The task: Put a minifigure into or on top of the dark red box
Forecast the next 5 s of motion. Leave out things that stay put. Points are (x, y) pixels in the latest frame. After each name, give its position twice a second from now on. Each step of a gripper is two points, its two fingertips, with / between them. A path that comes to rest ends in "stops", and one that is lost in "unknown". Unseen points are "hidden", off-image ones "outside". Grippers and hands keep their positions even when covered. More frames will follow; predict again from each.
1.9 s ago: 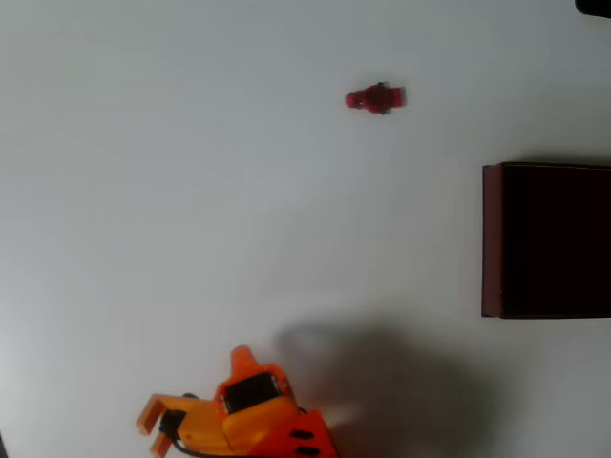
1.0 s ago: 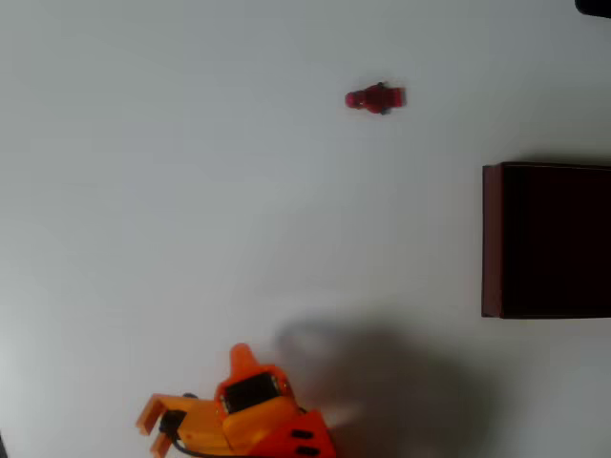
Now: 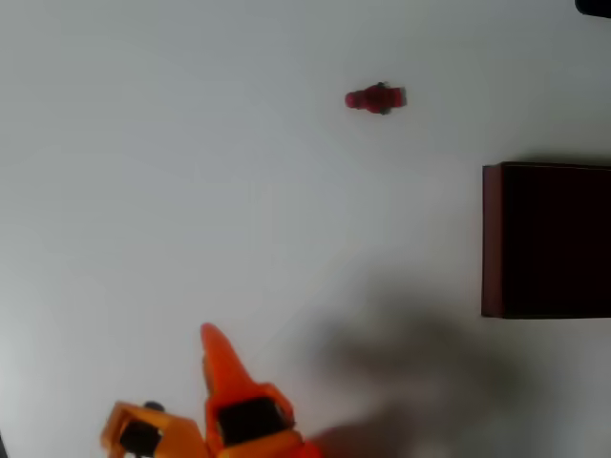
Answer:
gripper: (209, 350)/(207, 326) (260, 302)/(260, 261) (326, 237)/(326, 198) (357, 174)/(358, 139) (378, 134)/(378, 102) (384, 114)/(384, 82) (381, 116)/(379, 85) (382, 112)/(381, 81) (367, 117)/(365, 86) (361, 130)/(359, 100) (361, 131)/(360, 116)

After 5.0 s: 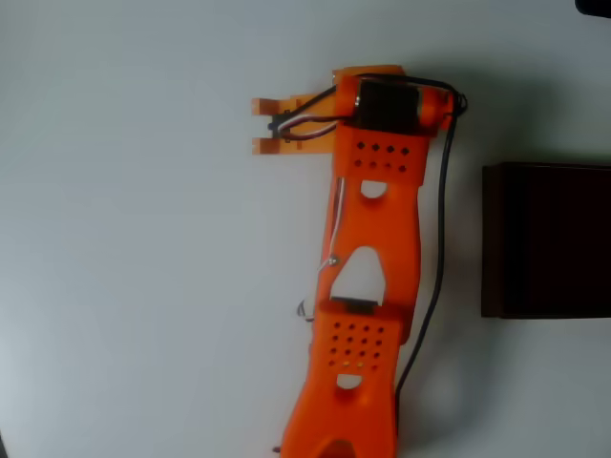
gripper: (361, 131)/(360, 116) (361, 131)/(361, 121) (392, 119)/(392, 108) (493, 163)/(496, 152) (590, 235)/(596, 226) (566, 231)/(580, 213) (527, 244)/(538, 226) (417, 314)/(427, 295) (308, 329)/(314, 311) (278, 346)/(280, 330) (261, 349)/(261, 348)

